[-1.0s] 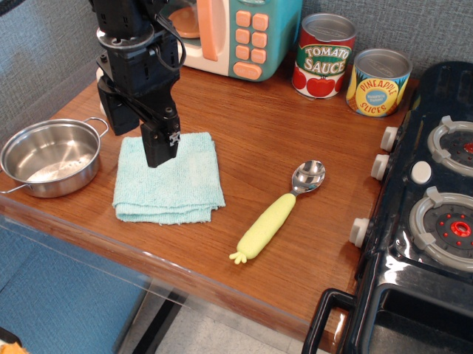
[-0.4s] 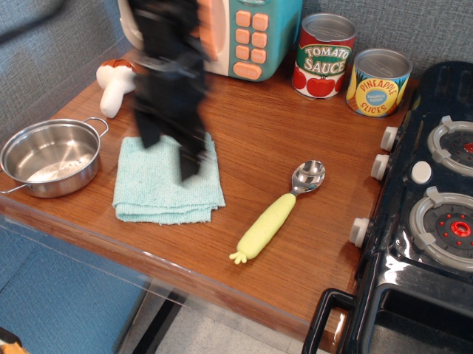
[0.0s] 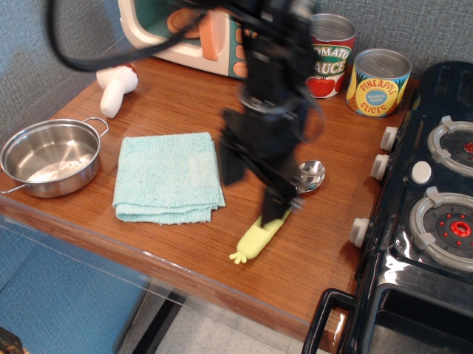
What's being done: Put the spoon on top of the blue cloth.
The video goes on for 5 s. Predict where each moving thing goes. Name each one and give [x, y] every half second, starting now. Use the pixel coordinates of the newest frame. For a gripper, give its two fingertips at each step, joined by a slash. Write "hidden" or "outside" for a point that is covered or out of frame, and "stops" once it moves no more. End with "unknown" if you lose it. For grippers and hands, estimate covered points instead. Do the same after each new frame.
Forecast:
spoon with yellow-green handle: [277, 212] [277, 212] [277, 212] [277, 212] [277, 212] [276, 212] [241, 153] [165, 137] [138, 160] [139, 174] [140, 177]
black robot gripper: [231, 182]/[271, 223] [253, 216]/[295, 258] [259, 229]/[302, 271] [252, 212]/[297, 252] [236, 217]/[282, 253] [242, 223]/[268, 245] [208, 165]/[228, 182] [132, 151]/[152, 169] [109, 175]/[131, 190] [103, 162]/[140, 185] [95, 144]/[135, 173]

